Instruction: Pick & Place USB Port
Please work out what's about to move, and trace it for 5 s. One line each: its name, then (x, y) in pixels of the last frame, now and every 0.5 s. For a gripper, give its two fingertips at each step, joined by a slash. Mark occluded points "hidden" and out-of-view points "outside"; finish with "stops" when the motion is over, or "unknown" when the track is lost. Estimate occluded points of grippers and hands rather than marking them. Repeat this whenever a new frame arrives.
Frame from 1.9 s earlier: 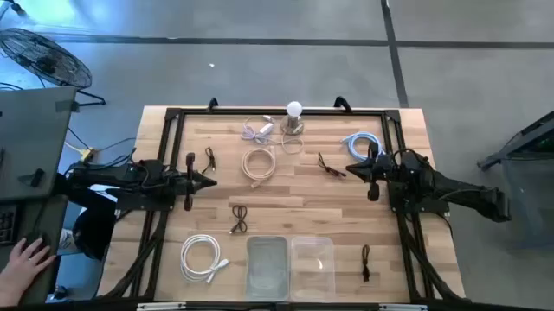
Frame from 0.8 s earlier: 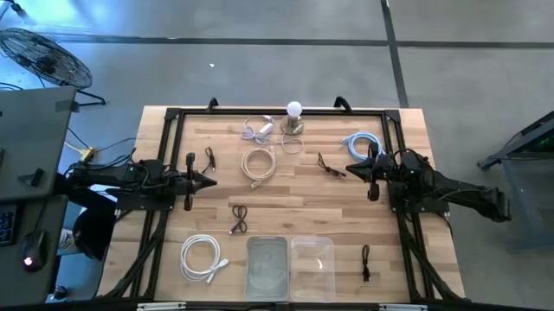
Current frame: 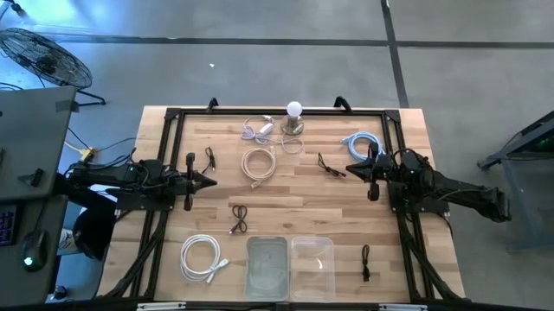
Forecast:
robot's left gripper: (217, 185)/(217, 185) (217, 183)/(217, 183) (217, 176)/(217, 176) (217, 176)/(217, 176) (217, 176)/(217, 176) (217, 175)/(217, 175) (214, 169)/(214, 170) (209, 159)/(210, 162) (211, 156)/(211, 162) (216, 147)/(217, 163) (223, 150)/(224, 166)
robot's right gripper: (346, 168)/(346, 168) (346, 168)/(346, 168) (347, 161)/(347, 160) (347, 160)/(347, 160) (348, 159)/(348, 158) (349, 154)/(349, 153) (352, 145)/(353, 142) (344, 134)/(346, 128) (342, 130)/(344, 123) (336, 140)/(339, 133) (340, 143)/(342, 136)

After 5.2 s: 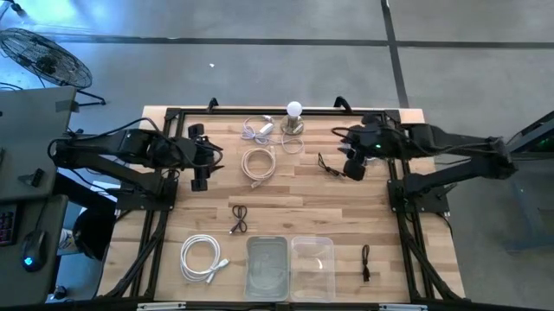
robot's right gripper: (337, 149)/(340, 143) (331, 162)/(333, 156) (329, 167)/(331, 161) (328, 170)/(329, 164) (323, 176)/(324, 170) (324, 174)/(325, 168) (328, 170)/(329, 164) (329, 168)/(331, 162) (329, 168)/(331, 162) (337, 175)/(339, 170) (333, 173)/(333, 173)

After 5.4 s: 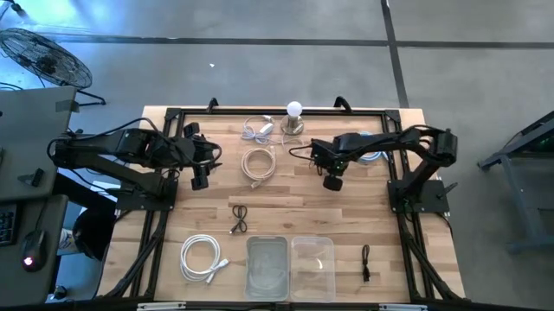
black USB cable: (328, 167) (321, 158) (311, 160) (288, 167) (280, 166) (278, 166) (271, 169) (257, 194) (248, 238) (259, 266) (269, 271)
robot's left gripper: (220, 148)/(222, 164) (243, 150)/(245, 165) (269, 151)/(268, 167) (280, 159)/(277, 175) (281, 158)/(278, 175) (281, 164)/(281, 166) (274, 161)/(274, 162) (256, 196)/(256, 197) (244, 241)/(243, 242) (254, 268)/(253, 269) (267, 262)/(264, 267)
robot's right gripper: (333, 170)/(333, 170) (325, 162)/(325, 162) (311, 171)/(311, 171) (291, 174)/(291, 174) (284, 173)/(284, 173) (284, 168)/(284, 168) (288, 165)/(288, 157) (312, 163)/(313, 148) (314, 169)/(316, 155) (312, 179)/(313, 165) (313, 186)/(314, 171)

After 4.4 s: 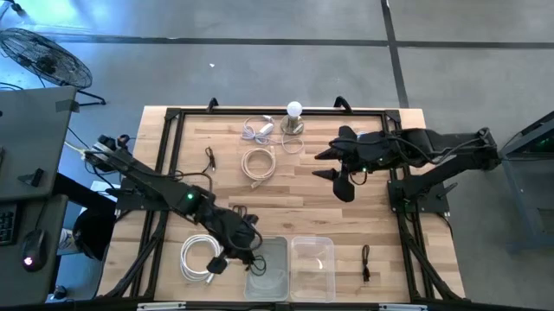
black USB cable: (257, 265) (267, 269) (276, 278) (273, 274) stops
robot's left gripper: (252, 264)/(252, 265) (266, 265)/(264, 268) (264, 262)/(260, 267) (269, 246)/(265, 251) (279, 182)/(276, 188) (279, 164)/(277, 170) (270, 147)/(267, 153) stops
robot's right gripper: (313, 174)/(315, 160) (313, 185)/(314, 171) (314, 186)/(314, 171) (337, 160)/(341, 146) (356, 131)/(361, 120) (362, 127)/(366, 118) (358, 147)/(363, 139) (358, 151)/(363, 143) (359, 158)/(364, 150) (358, 161)/(364, 153) (359, 164)/(360, 162)

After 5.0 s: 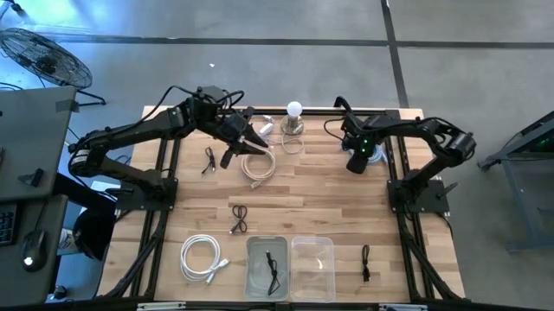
coiled light blue cable: (364, 149) (363, 143) (354, 147) (329, 202) (314, 232) (305, 249) (309, 249) (315, 252) (318, 253) (319, 255) (320, 257)
clear plastic tray: (313, 269) (313, 269) (313, 269) (313, 269) (313, 269) (313, 269) (313, 269) (315, 267) (319, 263) stops
robot's left gripper: (267, 148)/(265, 154) (268, 147)/(265, 153) (270, 146)/(267, 152) (264, 153)/(260, 159) (241, 162)/(235, 168) (229, 163)/(222, 170) (225, 169)/(218, 175) stops
robot's right gripper: (359, 164)/(360, 162) (353, 154)/(354, 153) (349, 165)/(350, 163) (332, 223)/(332, 222) (306, 261)/(306, 259) (303, 265)/(303, 264) (306, 267)/(307, 266) (310, 269)/(311, 267) (310, 265)/(313, 261) (301, 269)/(305, 260) (319, 240)/(321, 234)

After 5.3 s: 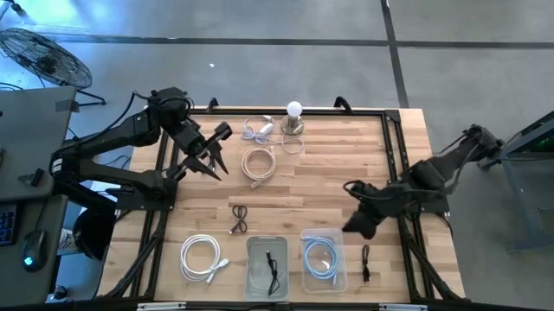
robot's left gripper: (227, 174)/(221, 180) (234, 168)/(229, 174) stops
robot's right gripper: (343, 231)/(345, 228) (362, 239)/(366, 235) (366, 257)/(376, 249) (362, 269)/(373, 260) (361, 269)/(373, 261) (361, 273)/(372, 266) (361, 270)/(372, 263) (359, 272)/(371, 266) (365, 268)/(366, 268) (366, 265)/(366, 265) (357, 243)/(357, 243)

